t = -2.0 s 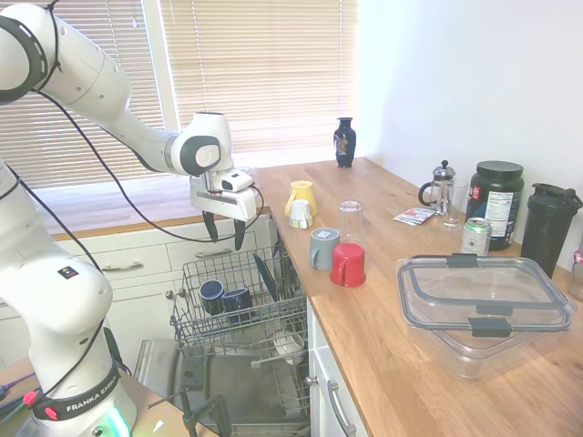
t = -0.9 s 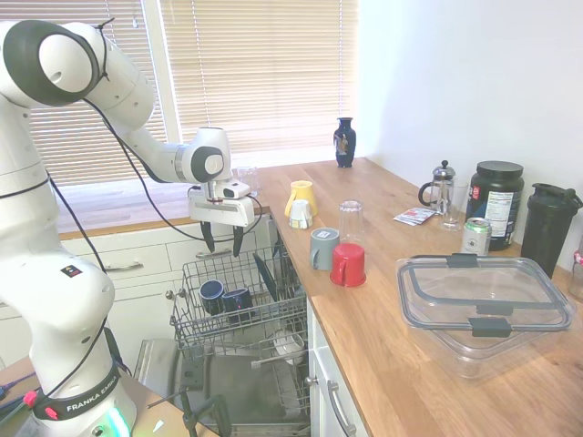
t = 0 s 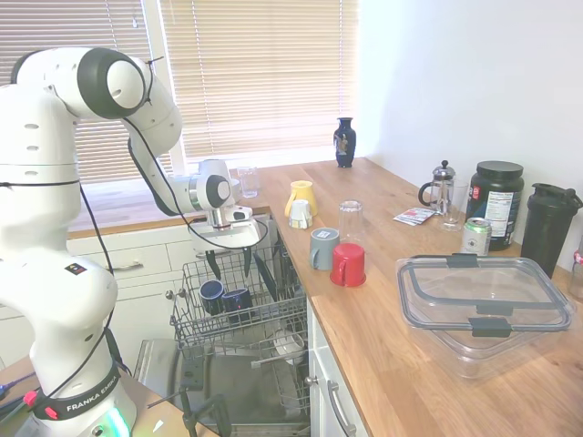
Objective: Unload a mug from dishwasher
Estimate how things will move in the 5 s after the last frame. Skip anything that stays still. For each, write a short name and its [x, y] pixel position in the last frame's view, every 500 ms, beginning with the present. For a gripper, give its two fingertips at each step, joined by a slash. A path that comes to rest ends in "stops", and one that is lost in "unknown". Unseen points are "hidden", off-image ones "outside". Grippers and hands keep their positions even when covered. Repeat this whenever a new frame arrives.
dark navy mug: [238, 305] [238, 305] [238, 305] [238, 305] [238, 305] [238, 305] [238, 305] [237, 305] [236, 304] [235, 300] [233, 289]
gripper: [248, 274]/[222, 277] [253, 288]/[227, 292] [249, 296]/[224, 302] [253, 308]/[229, 315] [245, 316]/[221, 324] [245, 318]/[221, 326] [245, 318]/[223, 325] [239, 321]/[230, 323] [238, 320]/[233, 322] [238, 314]/[233, 315] [236, 288]/[231, 289]

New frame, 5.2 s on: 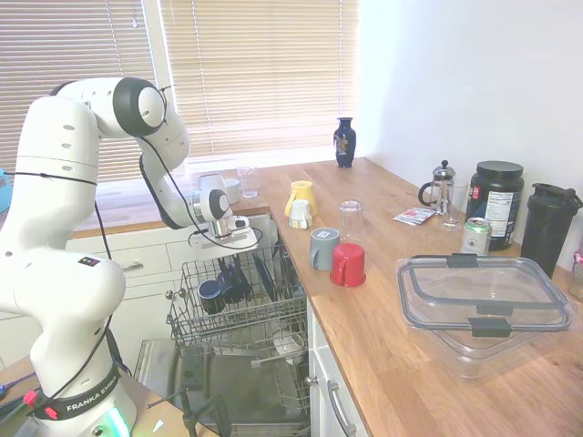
dark navy mug: [232, 285] [243, 281] [247, 266] [230, 244] [232, 234] [246, 229] [261, 232] [272, 235] [287, 232] [295, 228] [296, 224]
gripper: [238, 278]/[233, 280] [245, 269]/[240, 270] [246, 247]/[241, 249] [232, 226]/[227, 227] [235, 215]/[230, 216] [249, 209]/[244, 209] [268, 213]/[262, 213] [281, 214]/[276, 214] [295, 210]/[290, 210] [306, 210]/[300, 210] [301, 203]/[296, 204]

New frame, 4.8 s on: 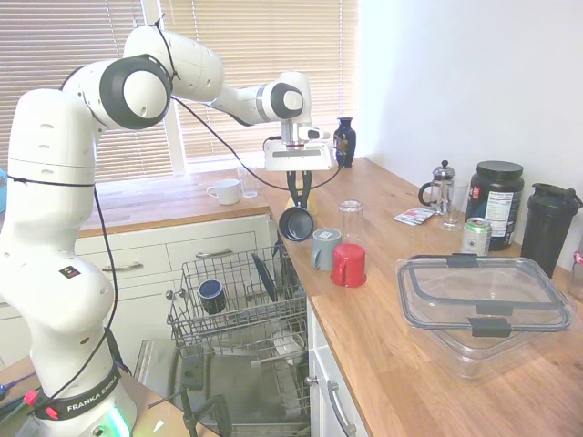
dark navy mug: [296, 223] [297, 226] [302, 223] [300, 225] [302, 226] [306, 228] [308, 228] stops
gripper: [304, 204]/[299, 204] [304, 206]/[299, 206] [309, 204]/[304, 204] [310, 208]/[305, 208] [314, 213]/[309, 214] [320, 220]/[316, 221] [323, 217]/[318, 217] [323, 215]/[319, 216] [333, 211]/[320, 212] [327, 184]/[307, 185] [300, 185]/[279, 184]

